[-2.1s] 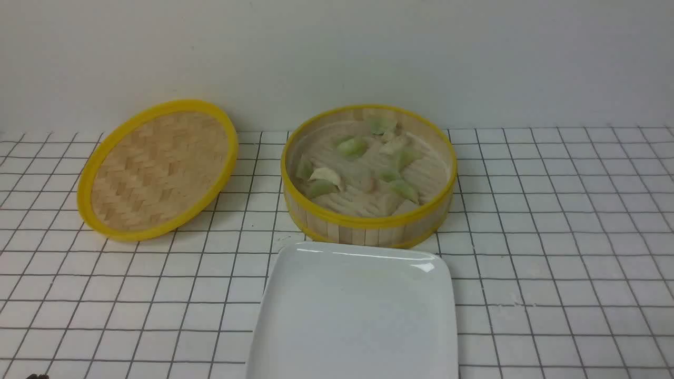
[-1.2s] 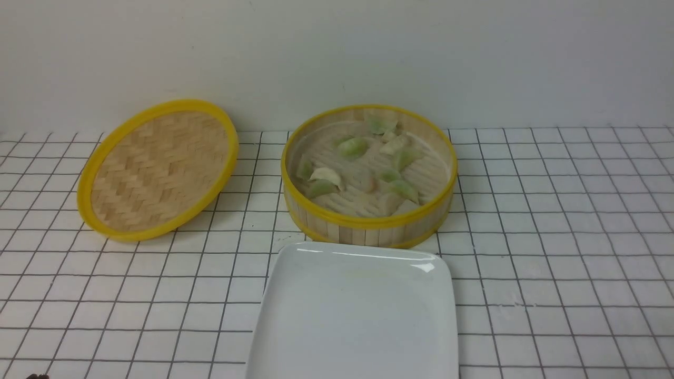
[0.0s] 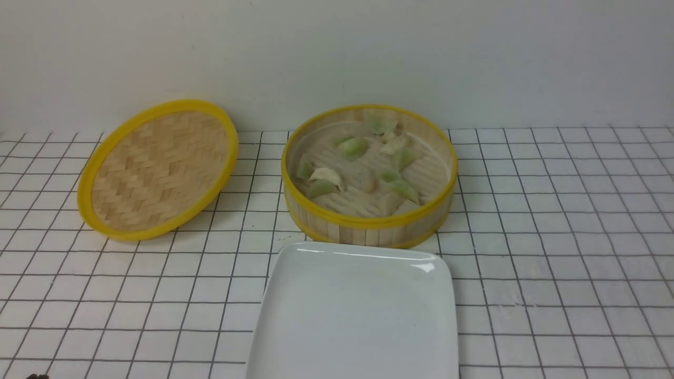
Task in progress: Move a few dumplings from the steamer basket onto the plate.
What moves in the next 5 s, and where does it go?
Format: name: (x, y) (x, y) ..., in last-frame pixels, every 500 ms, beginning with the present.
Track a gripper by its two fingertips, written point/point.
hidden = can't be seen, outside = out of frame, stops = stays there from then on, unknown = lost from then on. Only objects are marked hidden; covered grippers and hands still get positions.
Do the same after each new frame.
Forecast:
green dumpling: (404, 191) (404, 191) (404, 191) (404, 191) (406, 191) (408, 192) (410, 194) (416, 197) hidden hidden (394, 360)
robot's left gripper: outside (40, 339)/(40, 339) (48, 278)/(48, 278) (134, 327)/(134, 327) (140, 345)/(140, 345) (141, 344)/(141, 344) (144, 346)/(144, 346) (144, 345)/(144, 345) (151, 290)/(151, 290) (202, 222)/(202, 222) (208, 233)/(208, 233)
robot's right gripper: outside outside (563, 83)/(563, 83) (427, 136)/(434, 134) (390, 185)/(409, 177) (403, 165)/(403, 164) (409, 157)/(413, 155) (404, 198)/(420, 193) (409, 138)/(425, 135) (395, 322)/(412, 313) (364, 235)/(402, 214)

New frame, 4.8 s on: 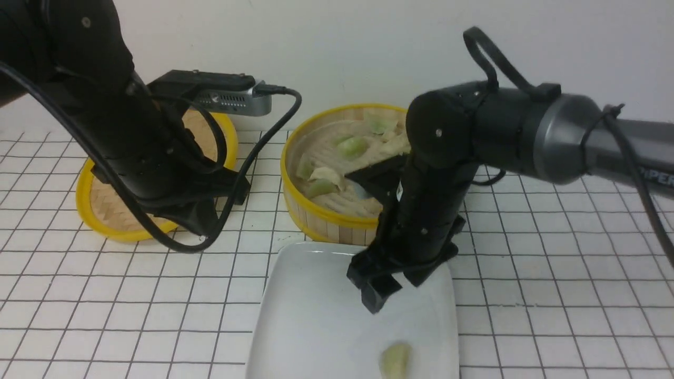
pink dumpling: hidden hidden (389, 203) (389, 208) (389, 286) (400, 285) stops
white dumpling: (326, 177) (326, 177) (326, 177) (326, 177) (326, 177) (326, 177) (326, 177) (326, 177) (326, 177) (324, 176) (327, 123)
robot's left gripper: (209, 225)/(209, 225) (225, 255)/(225, 255) (174, 274)/(174, 274) (168, 270)/(168, 270) (171, 271)/(171, 271) (177, 274)/(177, 274) (229, 210)/(229, 210) (321, 150)/(325, 152) (322, 159)/(346, 173) (322, 173)/(343, 184) (326, 106)/(351, 116)
robot's right gripper: (375, 307)/(411, 286) (351, 166)/(386, 152) (362, 200)/(396, 187) (373, 202)/(395, 194) (372, 262)/(397, 253) (361, 293)/(403, 269) (534, 252)/(536, 251) outside outside outside outside

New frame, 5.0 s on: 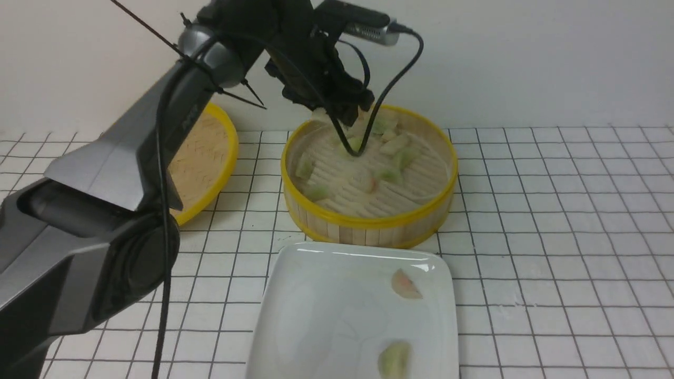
white dumpling: (327, 117) (315, 207) (337, 277) (347, 304) stops
robot's left gripper: (325, 110)/(350, 120) (314, 200)/(344, 212) (347, 279)/(374, 294) (350, 197)/(354, 199) (228, 198)/(228, 198) (107, 282)/(107, 282) (64, 282)/(64, 282) (64, 378)/(64, 378) outside stops

